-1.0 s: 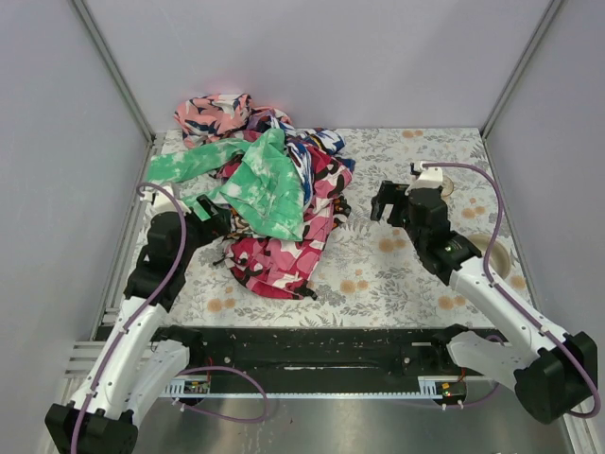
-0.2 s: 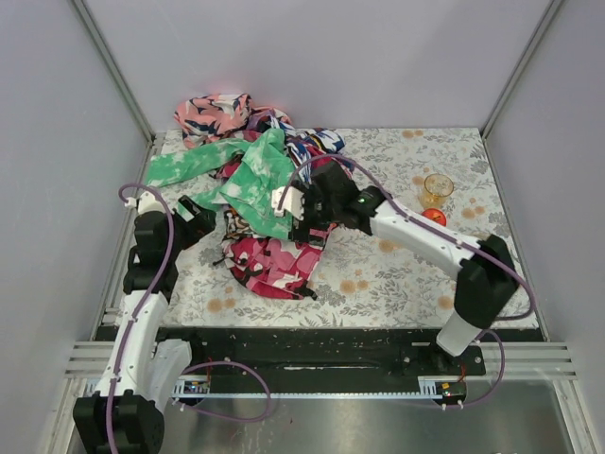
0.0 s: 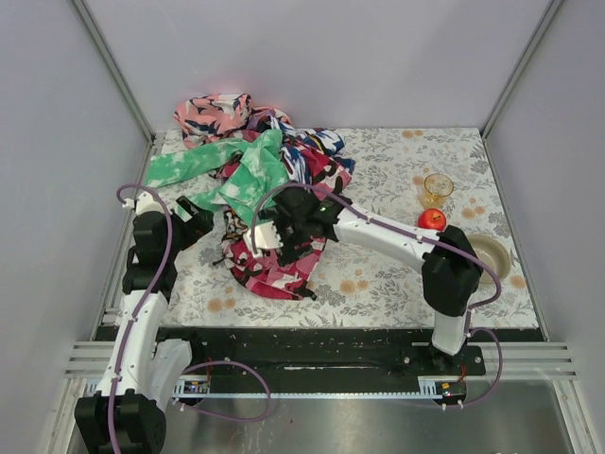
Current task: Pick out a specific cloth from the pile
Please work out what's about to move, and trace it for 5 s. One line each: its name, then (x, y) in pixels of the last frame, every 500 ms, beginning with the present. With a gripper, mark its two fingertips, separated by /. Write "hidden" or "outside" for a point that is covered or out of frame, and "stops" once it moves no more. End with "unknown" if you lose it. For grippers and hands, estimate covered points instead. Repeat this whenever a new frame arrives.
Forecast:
purple cloth: hidden hidden hidden (242, 192) (242, 192) (242, 189) (242, 186) (241, 182) (168, 165) (139, 151) (179, 169)
green tie-dye cloth: (238, 174) (227, 171) (223, 167) (225, 142) (231, 152) (246, 151) (254, 149) (260, 147) (265, 148) (273, 149) (276, 147)
pink camouflage cloth: (288, 235) (286, 229) (284, 214) (274, 169) (300, 154) (322, 147) (330, 147) (335, 147) (337, 148) (337, 150) (337, 155)
orange and black patterned cloth: (257, 218) (257, 216) (257, 212) (274, 216) (276, 197) (287, 184) (291, 182) (294, 182) stops
blue and white patterned cloth: (308, 154) (304, 158) (305, 153) (323, 133) (333, 152) (344, 156) hidden hidden hidden hidden hidden
left gripper: (181, 198)/(212, 216) (175, 198)/(205, 216) (172, 200)/(201, 218) (169, 201)/(199, 218) (184, 195)/(215, 214) (206, 186)/(235, 209) (219, 181)/(244, 204) (231, 188)/(241, 199) (168, 113)/(171, 126) (134, 61)/(135, 78) (152, 136)/(153, 148)
right gripper: (282, 262)/(305, 253) (277, 270)/(291, 260) (265, 251)/(272, 248) (248, 140)/(254, 145) (307, 109)/(309, 115) (344, 102)/(345, 109) (353, 103)/(354, 109) (358, 104)/(359, 111) (361, 106)/(362, 113) (364, 107)/(364, 115) (370, 112)/(369, 141)

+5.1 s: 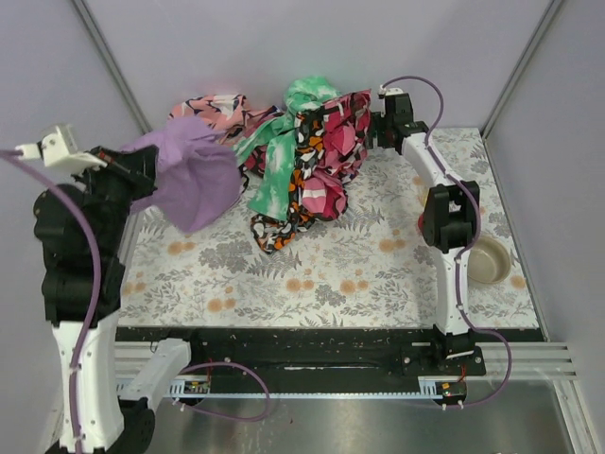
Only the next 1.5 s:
purple cloth: (187, 173) (192, 257) (206, 260) (202, 263)
pink camouflage cloth: (337, 156) (338, 163) (343, 173) (347, 181)
left gripper: (156, 151)/(157, 163) (197, 185)/(196, 192) (195, 210)/(197, 225) (173, 201)/(179, 229)
right gripper: (372, 113)/(370, 147) (394, 113)/(387, 152) (408, 145)/(391, 181) (415, 165)/(395, 200)

